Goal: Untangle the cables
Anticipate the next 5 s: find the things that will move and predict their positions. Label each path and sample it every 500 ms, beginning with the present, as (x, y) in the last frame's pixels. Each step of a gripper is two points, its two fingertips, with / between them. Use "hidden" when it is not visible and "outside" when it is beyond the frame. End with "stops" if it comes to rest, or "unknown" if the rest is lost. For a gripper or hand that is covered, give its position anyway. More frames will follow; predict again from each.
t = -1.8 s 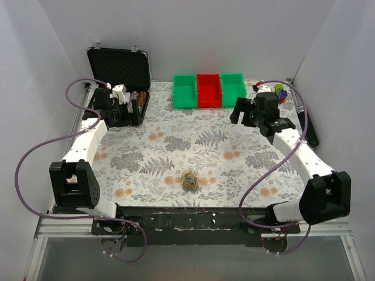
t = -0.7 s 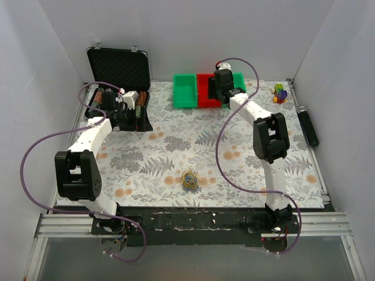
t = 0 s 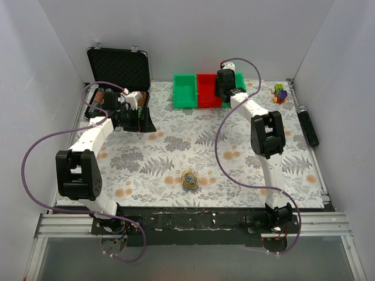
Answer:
green and red three-bin tray: (209, 90) (210, 106) (207, 124) (205, 133) stops
multicoloured cable tangle: (190, 180) (190, 180) (190, 180) (190, 180) (190, 180) (191, 181) (189, 178) (186, 172) stops
thin white cable: (190, 180) (190, 180) (190, 180) (190, 180) (190, 180) (191, 181) (189, 178) (186, 172) (186, 171) (185, 170) (184, 169)
thin yellow cable: (190, 180) (190, 180) (190, 180) (190, 180) (190, 180) (191, 181) (189, 178) (186, 172) stops
robot's left gripper: (141, 129)/(156, 130) (152, 132)/(166, 137) (150, 132)/(165, 138) (164, 152)/(176, 165) (176, 168)/(184, 179) (186, 175)/(188, 177) (188, 165)/(189, 167) (182, 167)/(186, 174) (167, 167)/(177, 180) (172, 173)/(175, 177) (174, 172)/(174, 173)
robot's right gripper: (219, 92)/(226, 92) (223, 104)/(226, 104) (217, 134)/(220, 134) (215, 141)/(221, 142) (214, 145)/(223, 145) (209, 160)/(215, 159) (198, 165)/(206, 161) (194, 169)/(202, 166) (193, 172)/(201, 168) (191, 171)/(199, 167) (190, 172)/(198, 168)

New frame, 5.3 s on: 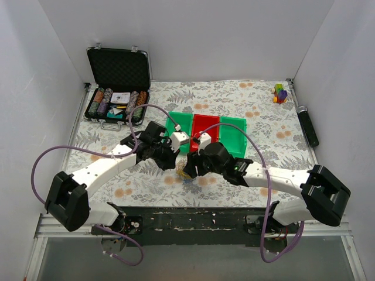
multicoloured cable tangle: (184, 170) (183, 172) (182, 174) (185, 174) (186, 175) (188, 180) stops
thin white cable: (183, 169) (181, 170) (180, 171) (180, 167) (180, 144) (168, 85) (168, 149) (166, 160) stops
thin yellow cable: (184, 170) (183, 172) (182, 174) (185, 174) (186, 175) (188, 180) stops
robot's left gripper: (174, 167)/(175, 168) (175, 167)/(176, 168) (176, 167)/(176, 168) (177, 156)/(178, 158) (170, 113)/(171, 114) (151, 73)/(152, 74) (156, 80)/(158, 81) (164, 125)/(178, 138) (160, 157)/(174, 167) (162, 158)/(172, 163) (166, 166)/(167, 166)
robot's right gripper: (184, 170)/(193, 164) (178, 174)/(187, 166) (176, 169)/(180, 166) (185, 177)/(191, 173) (192, 180)/(199, 176) (197, 184)/(204, 180) (201, 181)/(208, 178) (201, 176)/(209, 173) (201, 175)/(209, 171) stops

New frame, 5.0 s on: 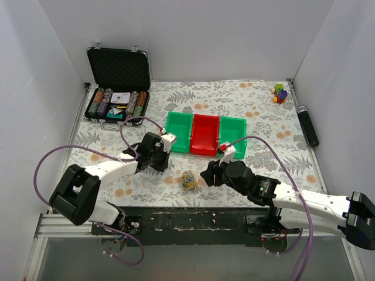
thin white cable: (166, 160) (178, 138) (178, 133) (177, 127) (179, 128) (179, 133) stops
robot's left gripper: (166, 165)/(168, 166) (176, 120)/(177, 121) (177, 110)/(178, 111) (176, 100)/(178, 101) (178, 100)/(179, 101) (178, 116)/(179, 117) (175, 132)/(177, 133) (169, 125)/(182, 132) (174, 122)/(188, 133) (180, 169)/(187, 178) (187, 172)/(190, 176)

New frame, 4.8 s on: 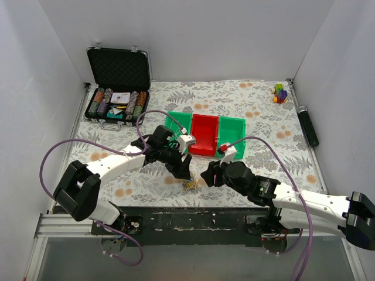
multicoloured cable tangle: (189, 181) (189, 181) (188, 180) (186, 180) (187, 172) (190, 172) (195, 171) (202, 164) (185, 133) (177, 159) (186, 168)
thin yellow cable: (189, 181) (189, 181) (188, 178) (187, 177) (187, 170) (191, 166) (198, 157) (201, 133) (192, 106) (188, 129) (191, 145)
robot's left gripper: (184, 170)/(190, 178) (188, 173)/(189, 174) (189, 165)/(190, 166) (188, 167)/(188, 168) (190, 161)/(191, 162) (198, 157)/(198, 158) (202, 144)/(203, 145) (198, 114)/(199, 115) (181, 78)/(182, 80) (184, 105)/(185, 106) (188, 124)/(188, 126)
robot's right gripper: (201, 174)/(210, 170) (202, 174)/(210, 170) (200, 175)/(210, 170) (196, 174)/(207, 167) (191, 171)/(201, 164) (186, 170)/(196, 162) (189, 173)/(198, 167) (199, 182)/(208, 177) (204, 187)/(211, 184) (196, 171)/(207, 164) (190, 160)/(203, 150)

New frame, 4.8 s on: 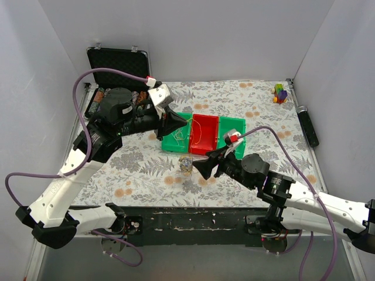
multicoloured cable tangle: (186, 165) (186, 172) (186, 176) (186, 176) (186, 176) (186, 176) (186, 176) (187, 170) (187, 164) (185, 171) (186, 170)
thin yellow cable: (192, 142) (191, 153) (190, 159) (190, 160) (190, 160) (190, 160) (190, 156) (190, 151) (189, 150) (187, 151) (187, 144)
robot's left gripper: (187, 121)/(188, 123) (188, 133)/(189, 136) (187, 141)/(188, 145) (175, 158)/(183, 171) (175, 157)/(188, 168) (174, 157)/(184, 170) (173, 155)/(182, 169) (176, 154)/(183, 171) (184, 146)/(192, 164) (187, 154)/(195, 171) (187, 163)/(190, 169)
robot's right gripper: (193, 162)/(205, 153) (187, 152)/(200, 142) (187, 153)/(199, 144) (199, 164)/(210, 157) (204, 163)/(218, 160) (196, 156)/(207, 156) (193, 157)/(201, 157) (193, 153)/(193, 153) (188, 151)/(188, 151) (187, 153)/(187, 153) (189, 146)/(189, 146)

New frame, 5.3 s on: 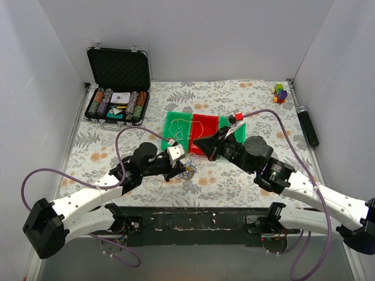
multicoloured cable tangle: (185, 171) (184, 175) (179, 185) (175, 188) (175, 188) (176, 178) (180, 173) (173, 189) (172, 188) stops
thin yellow cable: (189, 139) (201, 135) (228, 112) (262, 75) (314, 54) (249, 63) (216, 73) (217, 65) (215, 69) (207, 85) (210, 92)
robot's left gripper: (186, 168)/(186, 169) (180, 175)/(181, 177) (171, 184)/(172, 186) (166, 186)/(166, 188) (164, 185)/(164, 187) (178, 160)/(178, 162) (180, 161)/(180, 163) (174, 175)/(175, 177) (173, 173)/(174, 175) stops
robot's right gripper: (194, 140)/(194, 140) (207, 125)/(207, 125) (237, 95)/(237, 95) (266, 66)/(266, 66) (319, 33)/(319, 33) (245, 44)/(245, 44) (226, 45)/(226, 45) (219, 45)/(219, 45) (216, 47)/(216, 47) (216, 52)/(216, 52) (214, 64)/(214, 64)

